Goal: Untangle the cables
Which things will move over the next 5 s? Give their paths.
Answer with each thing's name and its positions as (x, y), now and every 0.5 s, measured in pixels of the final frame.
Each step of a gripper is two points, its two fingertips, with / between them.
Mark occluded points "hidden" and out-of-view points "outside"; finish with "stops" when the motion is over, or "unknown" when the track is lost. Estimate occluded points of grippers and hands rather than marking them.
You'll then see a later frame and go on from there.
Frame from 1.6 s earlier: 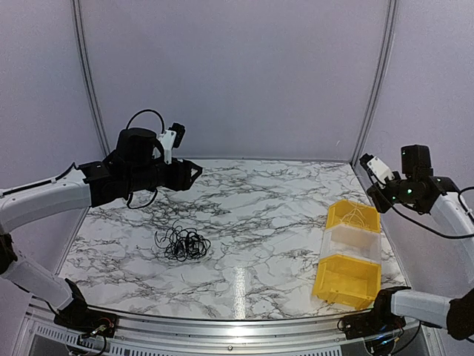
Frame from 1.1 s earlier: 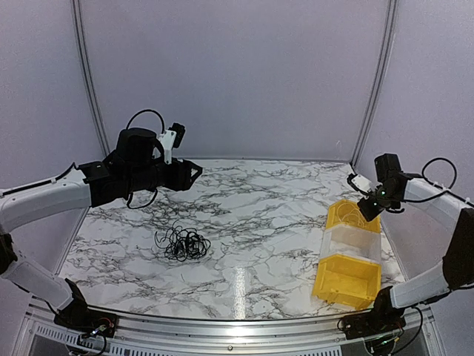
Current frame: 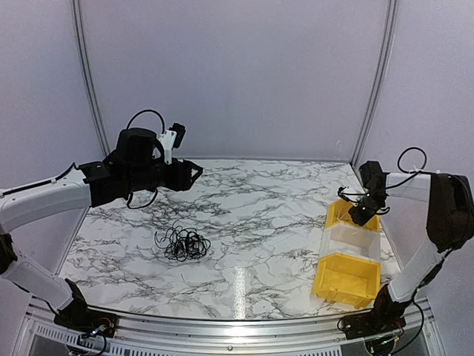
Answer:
short thin black cable: (170, 240) (170, 240) (170, 240) (170, 240) (170, 240) (170, 240) (170, 240) (170, 240) (170, 240) (168, 214) (168, 150)
robot's left gripper: (185, 167)/(201, 171) (185, 167)/(202, 171) (186, 167)/(202, 171) (186, 167)/(202, 171) (186, 167)/(202, 171) (186, 167)/(202, 171) (176, 169)/(195, 172) (143, 229)/(159, 228) (152, 238)/(160, 237) (159, 208)/(159, 208) (147, 121)/(147, 121)
robot's right gripper: (355, 221)/(358, 218) (363, 207)/(370, 201) (353, 224)/(360, 219) (353, 225)/(354, 224) (356, 214)/(356, 214) (355, 222)/(355, 222) (356, 198)/(363, 193) (311, 212)/(315, 205) (306, 223)/(309, 214) (303, 218)/(306, 209) (248, 161)/(250, 150)

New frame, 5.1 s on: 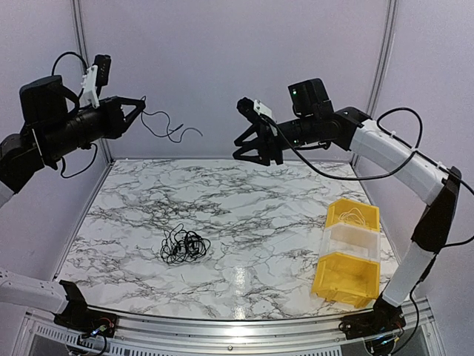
short thin black cable: (167, 127) (186, 172) (205, 170) (209, 163) (207, 156) (209, 155) (212, 158) (206, 165) (207, 164) (251, 152) (325, 143)
robot's left gripper: (144, 105)/(144, 105) (169, 150)/(169, 150) (184, 149)/(184, 149) (187, 146)/(187, 146) (176, 158)/(187, 157) (178, 152)/(188, 151) (190, 150)/(190, 150) (183, 151)/(183, 151) (183, 150)/(183, 150) (187, 163)/(194, 163) (197, 160)/(210, 162)
robot's right gripper: (235, 156)/(236, 144) (226, 153)/(228, 140) (207, 164)/(210, 150) (201, 161)/(202, 158) (201, 153)/(202, 153) (205, 155)/(205, 155) (209, 158)/(210, 157) (216, 171)/(220, 160) (226, 158)/(226, 158) (274, 134)/(274, 134) (332, 131)/(332, 130)

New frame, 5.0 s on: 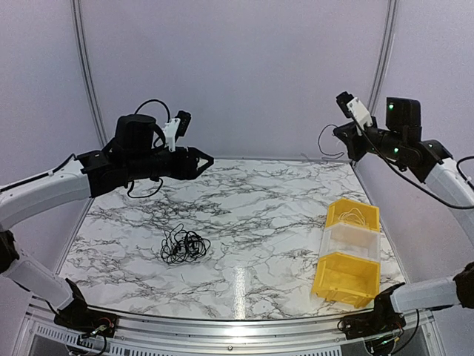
short thin black cable: (327, 147) (340, 198) (329, 215) (350, 217) (354, 245) (349, 264) (340, 273) (337, 277) stops
robot's left gripper: (198, 160)/(212, 161) (194, 179)/(209, 182) (189, 184)/(204, 189) (185, 188)/(200, 193) (175, 194)/(189, 199) (176, 192)/(190, 197) (176, 192)/(189, 197) (176, 192)/(190, 196) (177, 191)/(190, 195) (172, 175)/(188, 179) (165, 215)/(180, 217)
robot's right gripper: (336, 131)/(336, 131) (364, 168)/(364, 168) (369, 175)/(369, 175) (389, 178)/(389, 178) (387, 210)/(387, 209) (376, 236)/(376, 235) (353, 260)/(353, 260) (348, 271)/(348, 270) (348, 274)/(347, 267) (345, 244)/(343, 228) (262, 217)/(263, 205)

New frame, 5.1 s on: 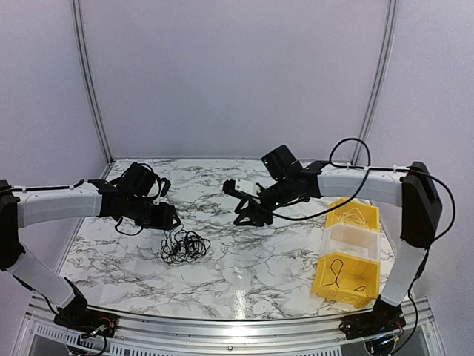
long thin black cable: (187, 244) (187, 244) (187, 244) (187, 243) (189, 228) (190, 221) (191, 217) (198, 182) (234, 135) (273, 115) (277, 145)
robot's left gripper: (164, 222)/(179, 223) (162, 232)/(177, 232) (167, 235)/(181, 235) (171, 234)/(184, 233) (174, 212)/(186, 209) (156, 210)/(169, 206) (180, 214)/(194, 210) (186, 224)/(197, 219) (183, 224)/(194, 219) (176, 227)/(188, 222) (179, 213)/(192, 210)
robot's right gripper: (235, 223)/(237, 213) (200, 234)/(202, 225) (192, 234)/(194, 228) (193, 230)/(193, 229) (189, 196)/(189, 196) (191, 192)/(191, 192) (187, 195)/(187, 194) (197, 136)/(197, 136) (265, 77)/(265, 77) (330, 41)/(330, 40) (319, 90)/(320, 90)

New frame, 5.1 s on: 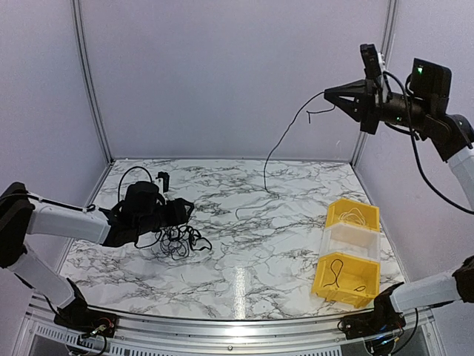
long thin black cable: (278, 150) (327, 182) (336, 213) (345, 224) (356, 216) (367, 209) (362, 206) (355, 206) (344, 220) (352, 253) (349, 272)
robot's left gripper: (178, 208)/(193, 206) (169, 178)/(188, 180) (168, 180)/(186, 183) (172, 184)/(189, 187) (173, 184)/(190, 187) (175, 185)/(192, 188) (174, 182)/(192, 184) stops
robot's right gripper: (326, 94)/(326, 93) (343, 123)/(343, 122) (387, 152)/(387, 151) (386, 182)/(386, 182) (414, 163)/(414, 163) (427, 155)/(427, 155) (412, 115)/(412, 115) (369, 133)/(369, 133) (380, 150)/(380, 149) (376, 205)/(376, 205) (357, 254)/(357, 254)

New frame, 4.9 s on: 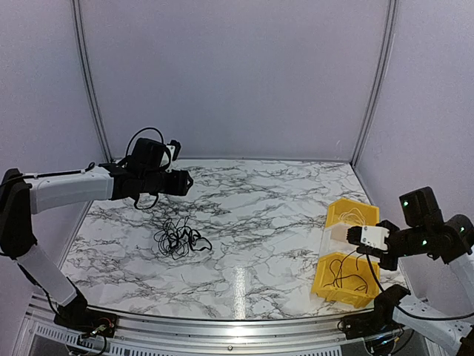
long thin black cable: (349, 271) (349, 275) (349, 279) (348, 269) (348, 253) (350, 230) (365, 168) (364, 180) (374, 163) (369, 188) (358, 230)
robot's left gripper: (174, 180)/(192, 182) (174, 178)/(192, 180) (174, 177)/(191, 179) (173, 179)/(191, 182) (183, 195)/(198, 200) (181, 184)/(196, 189) (162, 174)/(179, 179) stops
robot's right gripper: (359, 250)/(359, 250) (350, 261)/(350, 260) (346, 267)/(346, 267) (350, 239)/(350, 239) (347, 239)/(347, 239) (364, 157)/(365, 156) (386, 100)/(386, 100) (380, 133)/(380, 133) (393, 103)/(393, 103) (393, 125)/(393, 125) (364, 195)/(364, 194)

